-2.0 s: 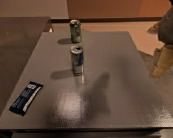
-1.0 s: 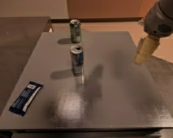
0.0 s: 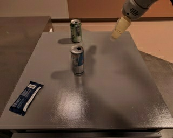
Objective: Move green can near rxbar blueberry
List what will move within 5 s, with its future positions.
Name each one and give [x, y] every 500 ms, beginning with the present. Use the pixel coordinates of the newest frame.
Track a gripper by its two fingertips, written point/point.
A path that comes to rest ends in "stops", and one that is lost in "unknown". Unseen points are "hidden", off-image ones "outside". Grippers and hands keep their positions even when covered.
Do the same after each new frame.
green soda can: [76, 31] [76, 31] [76, 31] [76, 31] [76, 31] [76, 31] [76, 31] [76, 31] [76, 31] [78, 29] [80, 23]
robot gripper: [112, 40]/[123, 11] [102, 34]/[113, 10] [92, 32]/[104, 10] [84, 32]/[97, 12] [78, 34]/[92, 14] [73, 35]/[87, 17] [69, 35]/[84, 17] [69, 34]/[83, 18] [71, 31]/[75, 25] [73, 28]/[77, 23] [75, 23]/[78, 17]

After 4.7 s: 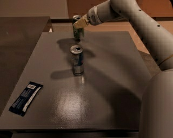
green soda can: [78, 27] [80, 21] [81, 19] [74, 23] [67, 27] [60, 38] [54, 47] [49, 54] [45, 60] [41, 67] [40, 75]
robot gripper: [74, 26]/[77, 21] [76, 21]/[79, 15] [77, 19]/[80, 13] [70, 23]/[73, 16] [63, 27]/[67, 19] [56, 40]/[59, 30] [50, 50]/[53, 37] [45, 57]/[48, 42] [41, 63]/[44, 48] [36, 70]/[40, 54] [34, 80]/[38, 62]

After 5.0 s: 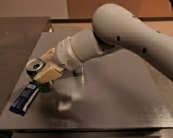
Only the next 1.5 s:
green soda can: [40, 75] [44, 79] [45, 81] [45, 82]
robot gripper: [34, 80]/[38, 62] [38, 84]/[43, 66] [39, 86]/[44, 69] [39, 88]/[44, 70]

